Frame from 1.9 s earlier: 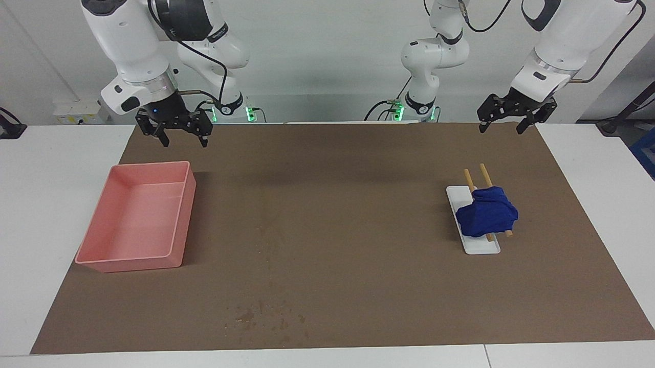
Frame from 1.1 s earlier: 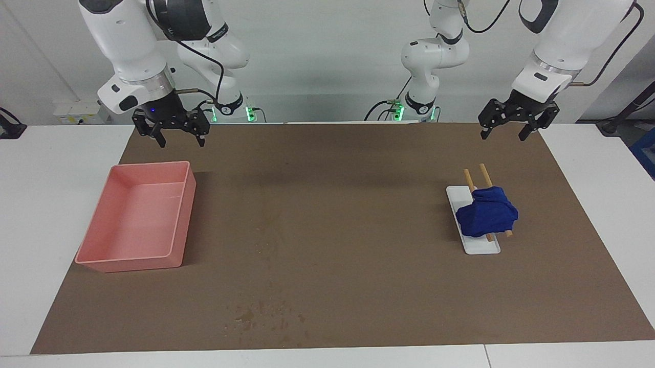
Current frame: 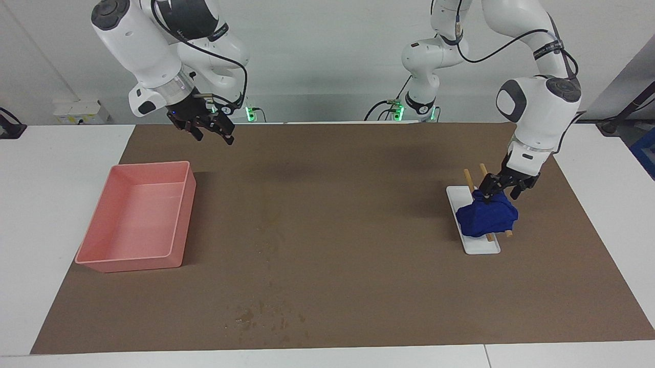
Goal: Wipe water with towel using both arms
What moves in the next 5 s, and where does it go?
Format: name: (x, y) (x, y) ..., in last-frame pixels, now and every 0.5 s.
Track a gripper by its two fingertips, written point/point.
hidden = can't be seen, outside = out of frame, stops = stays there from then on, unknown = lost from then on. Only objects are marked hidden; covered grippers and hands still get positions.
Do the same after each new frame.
blue towel: (487, 214) (487, 215) (489, 212) (440, 192) (388, 171) (359, 165) (345, 161) stops
robot's left gripper: (489, 201)/(515, 196) (496, 203)/(505, 201) (503, 199)/(507, 198) (486, 184)/(488, 183) (402, 156)/(403, 154) (357, 144)/(359, 142) (344, 145)/(345, 143) (335, 148)/(336, 146) (336, 150)/(337, 148) (336, 150)/(337, 147) (356, 160)/(367, 152)
robot's right gripper: (202, 139)/(231, 142) (219, 137)/(242, 144) (271, 135)/(285, 146) (288, 134)/(294, 149) (320, 140)/(322, 157) (331, 145)/(329, 166) (340, 156)/(337, 179) (341, 157)/(339, 179) (345, 165)/(345, 173) (345, 168)/(345, 171) (348, 164)/(349, 167)

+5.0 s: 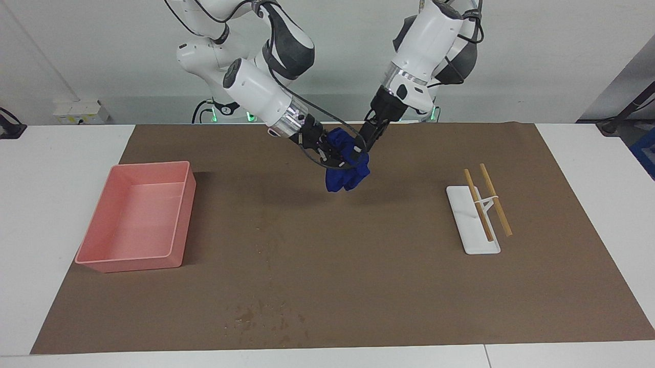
blue towel: (346, 163) (323, 161) (288, 164) (261, 170) (253, 175) (255, 178) (256, 183) (258, 189) (259, 194) (258, 199) (256, 205)
robot's left gripper: (355, 160)/(366, 151) (422, 171)/(444, 164) (459, 152)/(493, 150) (474, 143)/(509, 143) (479, 144)/(514, 143) (475, 144)/(510, 144) (480, 140)/(515, 139) (477, 127)/(512, 128) stops
robot's right gripper: (348, 164)/(349, 167) (333, 156)/(336, 159) (291, 156)/(294, 157) (255, 155)/(259, 155) (257, 161)/(260, 161) (258, 169)/(262, 170) (260, 178)/(264, 178) (262, 188)/(266, 188) (262, 195)/(266, 195) (261, 204)/(265, 204) (256, 211)/(260, 211)

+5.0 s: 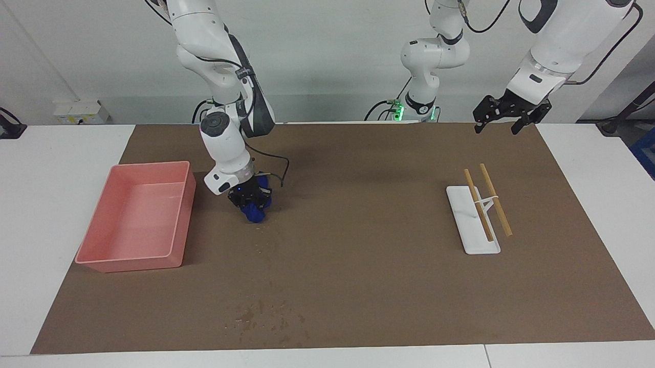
blue towel: (256, 204) (260, 211) (270, 228) (275, 243) (271, 250) (266, 250) (265, 243) (263, 231) (261, 215) (253, 196) (213, 154)
robot's right gripper: (256, 211)/(260, 211) (261, 219)/(265, 219) (273, 235)/(277, 234) (282, 251)/(286, 250) (273, 263)/(277, 262) (265, 267)/(270, 266) (273, 247)/(277, 247) (273, 222)/(277, 222) (267, 200)/(271, 200) (253, 180)/(257, 179) (210, 142)/(214, 141)

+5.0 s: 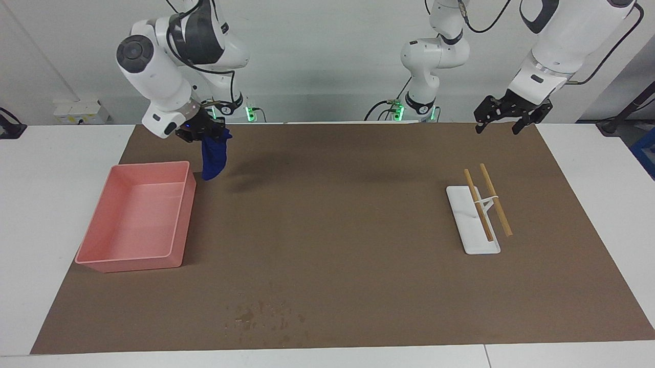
blue towel: (214, 154) (148, 150) (139, 172) (141, 193) (152, 204) stops
robot's right gripper: (211, 142)/(215, 141) (142, 138)/(147, 137) (124, 166)/(129, 165) (123, 174)/(132, 172) (103, 172)/(140, 164) (126, 145)/(165, 136) (160, 133)/(198, 132) (159, 131)/(198, 131) (149, 138)/(188, 139) stops

